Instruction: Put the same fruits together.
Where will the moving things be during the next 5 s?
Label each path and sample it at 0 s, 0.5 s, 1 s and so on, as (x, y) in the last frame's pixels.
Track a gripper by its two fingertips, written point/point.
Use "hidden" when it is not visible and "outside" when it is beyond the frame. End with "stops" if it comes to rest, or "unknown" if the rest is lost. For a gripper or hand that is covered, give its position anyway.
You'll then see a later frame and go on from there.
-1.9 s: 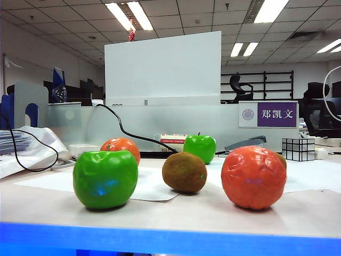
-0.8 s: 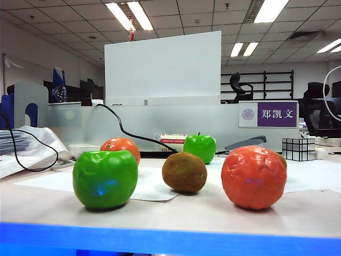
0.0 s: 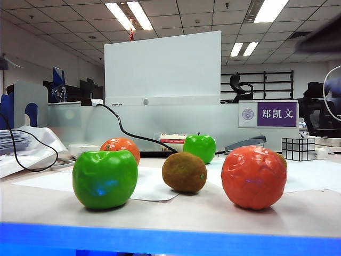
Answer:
red tomato-like fruit: (254, 178) (254, 178) (254, 177) (255, 175) (242, 144) (138, 89) (92, 120) (75, 143) (73, 157) (74, 161) (75, 162)
robot's left gripper: outside/(2, 65) outside/(14, 70) outside/(14, 70) outside/(14, 70) outside/(14, 70) outside/(14, 71) outside/(14, 72) outside/(14, 72) outside/(14, 73) outside/(9, 86) outside/(9, 87)
robot's right gripper: (302, 40)/(332, 83) (251, 117)/(292, 130) (215, 132)/(257, 139) (232, 175)/(276, 176) (230, 162)/(266, 164) (123, 88)/(149, 99) (62, 137)/(92, 136) (58, 141)/(88, 136) (56, 170)/(86, 160) (61, 171)/(91, 160) (61, 170)/(91, 159)

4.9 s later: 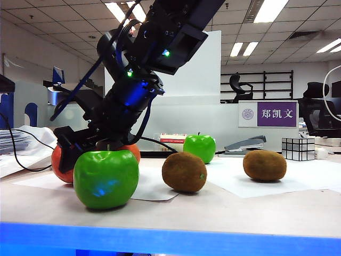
red tomato-like fruit: (75, 162) (79, 162) (76, 162) (76, 163) (78, 166) (79, 166) (83, 166) stops
brown kiwi: (184, 172) (184, 172) (184, 172) (184, 172) (184, 172) (184, 172) (184, 172) (184, 172) (184, 172) (182, 173) (215, 160)
robot's right gripper: (61, 170)/(91, 159) (57, 171)/(94, 157) (54, 150)/(91, 138) (52, 97)/(90, 94) (103, 106)/(137, 103) (136, 93)/(168, 89) (166, 139)/(197, 131) (160, 141)/(193, 135) (158, 162)/(191, 152) (170, 178)/(191, 170) (200, 153)/(215, 148)

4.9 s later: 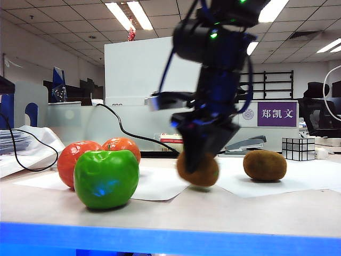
brown kiwi: (198, 167) (288, 129) (315, 140) (308, 160) (306, 163) stops
robot's left gripper: outside/(9, 88) outside/(10, 85) outside/(10, 84) outside/(10, 84) outside/(10, 86) outside/(13, 84) (1, 111)/(26, 88) outside/(25, 59) (33, 67)/(67, 58) (65, 129)/(101, 133) (80, 142)/(116, 147)
robot's right gripper: (189, 172)/(204, 166) (287, 110)/(301, 105) (306, 150)/(322, 148) (292, 162)/(322, 159) (288, 159)/(321, 156) (275, 92)/(307, 90) (262, 33)/(293, 41) (239, 17)/(270, 29) (238, 16)/(269, 28) (239, 17)/(269, 28) (237, 14)/(267, 27)

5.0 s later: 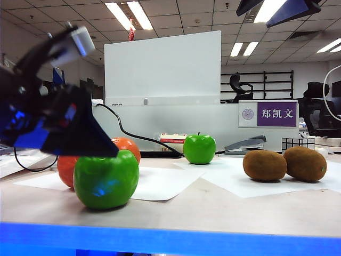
green apple: (106, 179) (116, 178) (126, 178) (133, 177) (152, 156) (190, 109) (202, 113) (210, 126) (205, 149) stops
robot's left gripper: (81, 146)/(117, 152) (93, 152)/(130, 157) (110, 160)/(148, 167) (120, 163)/(149, 168) (135, 157)/(165, 158) (174, 97)/(203, 96) (194, 98)/(220, 103) (201, 113)/(225, 120) (197, 135)/(220, 145) stops
robot's right gripper: (237, 14)/(267, 27) outside/(270, 11) outside/(274, 1) outside outside outside outside outside outside stops

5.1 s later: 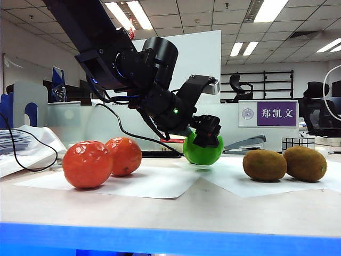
green apple: (204, 147) (200, 151) stops
robot's left gripper: (195, 134)/(218, 143) (194, 133)/(220, 143) (193, 129)/(222, 140) (192, 99)/(222, 107) outside outside outside outside (32, 7)/(34, 6) (35, 33)/(37, 32) (33, 55)/(35, 53)

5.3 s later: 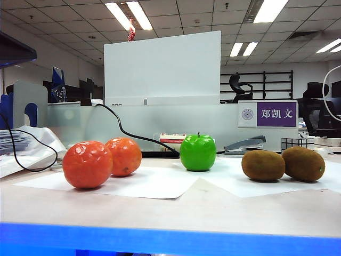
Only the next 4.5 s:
robot's left gripper: (33, 55)/(35, 53) (33, 55)/(35, 53) outside outside outside stops

